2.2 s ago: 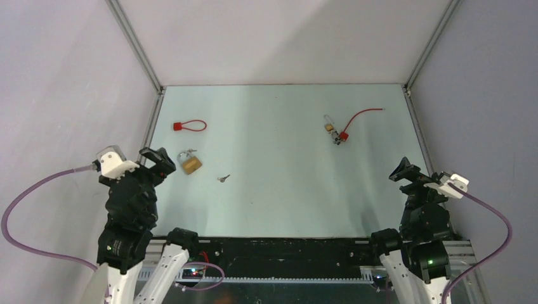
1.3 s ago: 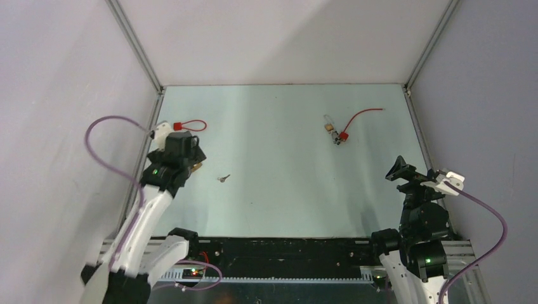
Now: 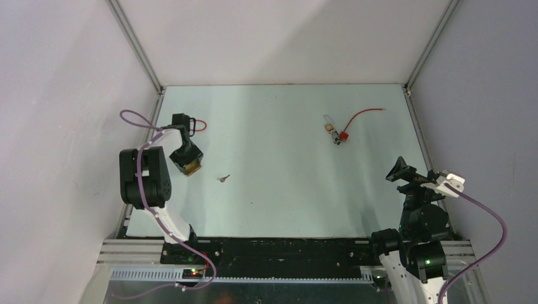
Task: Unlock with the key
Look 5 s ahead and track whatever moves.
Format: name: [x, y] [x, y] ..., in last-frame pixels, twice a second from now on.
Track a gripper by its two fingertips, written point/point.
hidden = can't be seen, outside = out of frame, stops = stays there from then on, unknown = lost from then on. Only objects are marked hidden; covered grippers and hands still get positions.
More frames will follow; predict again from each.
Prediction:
large brass padlock: [190, 165] [204, 162] [254, 163] [260, 167] stops
small silver key: [224, 178] [224, 178] [224, 178] [224, 178] [224, 178] [224, 178] [229, 190] [244, 188] [258, 184] [260, 180] [261, 179]
robot's left gripper: [187, 171]/[197, 163] [200, 165]/[213, 158] [250, 169]/[264, 166] [247, 168]/[268, 164] [215, 165]/[231, 164] [219, 177]/[229, 177] [228, 193]/[228, 193] [249, 197]/[249, 197] [258, 188]/[258, 188] [259, 183]/[259, 183] [260, 180]/[260, 180]
robot's right gripper: [401, 157]/[430, 169] [400, 157]/[428, 168] [395, 156]/[424, 166] [390, 156]/[419, 164] [385, 155]/[414, 162] [377, 155]/[405, 160] [368, 158]/[396, 159] [320, 164]/[340, 164] [275, 184]/[288, 186] [263, 177]/[270, 178] [260, 174]/[263, 174]

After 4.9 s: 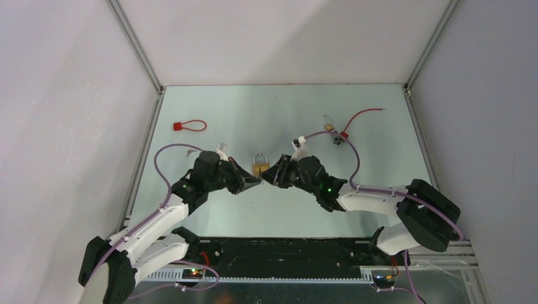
small silver key: [261, 179] [260, 178] [261, 175] [274, 166] [277, 167] [277, 168] [276, 167] [273, 166] [270, 160] [267, 152] [268, 149]
robot's left gripper: [260, 180]/[260, 180] [260, 180]/[260, 180] [257, 180]/[260, 176] [256, 153]/[264, 152] [271, 155]/[275, 158] [278, 156]/[281, 159] [281, 155]/[283, 157] [282, 152]/[282, 152] [280, 148]/[280, 148] [272, 138]/[272, 138] [273, 132]/[273, 132]
robot's right gripper: [260, 174]/[264, 175] [259, 174]/[261, 175] [261, 172]/[261, 172] [274, 164]/[274, 164] [276, 167]/[276, 167] [276, 166]/[276, 166] [274, 164]/[274, 164] [271, 162]/[271, 162] [270, 166]/[276, 157] [274, 162]/[283, 147] [272, 149]/[276, 140]

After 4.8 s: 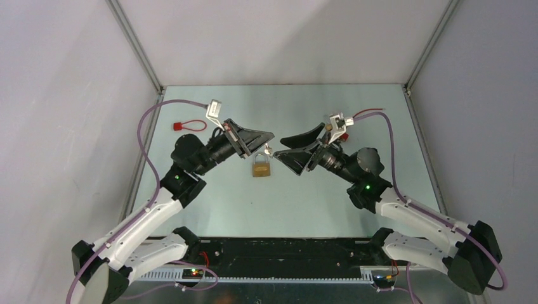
small silver key: [268, 149] [269, 148] [268, 146] [268, 147] [272, 148] [286, 157] [292, 162] [306, 161] [313, 162] [314, 164] [308, 167]
robot's left gripper: [273, 133]/[273, 133] [274, 132]/[274, 132] [273, 131]/[273, 131] [272, 131]/[272, 131] [256, 131]/[261, 131] [231, 156]/[251, 148] [240, 164]/[262, 158] [248, 171]/[269, 167] [253, 169]/[272, 167] [252, 172]/[271, 170] [254, 172]/[267, 170]
robot's right gripper: [275, 152]/[281, 140] [270, 146]/[272, 141] [269, 147]/[270, 144] [268, 146]/[268, 146] [275, 149]/[275, 149] [289, 158]/[289, 158] [294, 164]/[294, 164] [310, 163]/[310, 163] [316, 165]/[316, 165] stops

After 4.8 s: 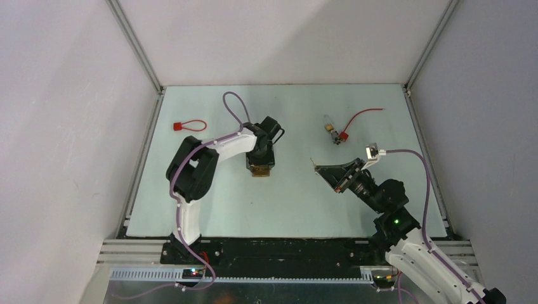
large brass padlock: [261, 166] [256, 165] [256, 161] [256, 159] [255, 159] [255, 158] [254, 156] [254, 154] [255, 152] stops
small silver key: [314, 165] [296, 173] [281, 177] [271, 176] [267, 172] [265, 171] [263, 170] [263, 168] [263, 167] stops
robot's left gripper: [255, 171]/[268, 169] [248, 173]/[262, 169] [252, 164]/[266, 155] [253, 162]/[266, 152] [252, 163]/[265, 153] [251, 162]/[263, 151] [250, 161]/[262, 150] [250, 160]/[263, 150] [249, 156]/[262, 146] [250, 154]/[263, 144] [250, 152]/[262, 142]
robot's right gripper: [316, 166]/[316, 166] [300, 174]/[300, 174] [284, 179]/[284, 179] [271, 176]/[271, 176] [268, 172]/[268, 172] [267, 170]/[267, 170] [266, 172]/[266, 172] [267, 170]/[267, 170] [266, 167]/[266, 167] stops

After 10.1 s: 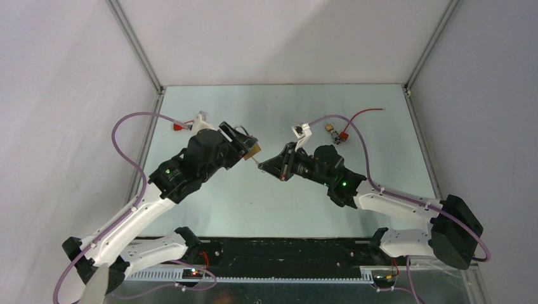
robot's right gripper: [260, 165]/[260, 165] [260, 163]/[260, 163] [260, 162]/[260, 162] [261, 161]/[261, 161] [261, 161]/[261, 161] [256, 162]/[256, 162] [255, 160]/[255, 160] [259, 154]/[259, 154] [254, 155]/[254, 155] [266, 161]/[266, 161] [269, 155]/[269, 155]

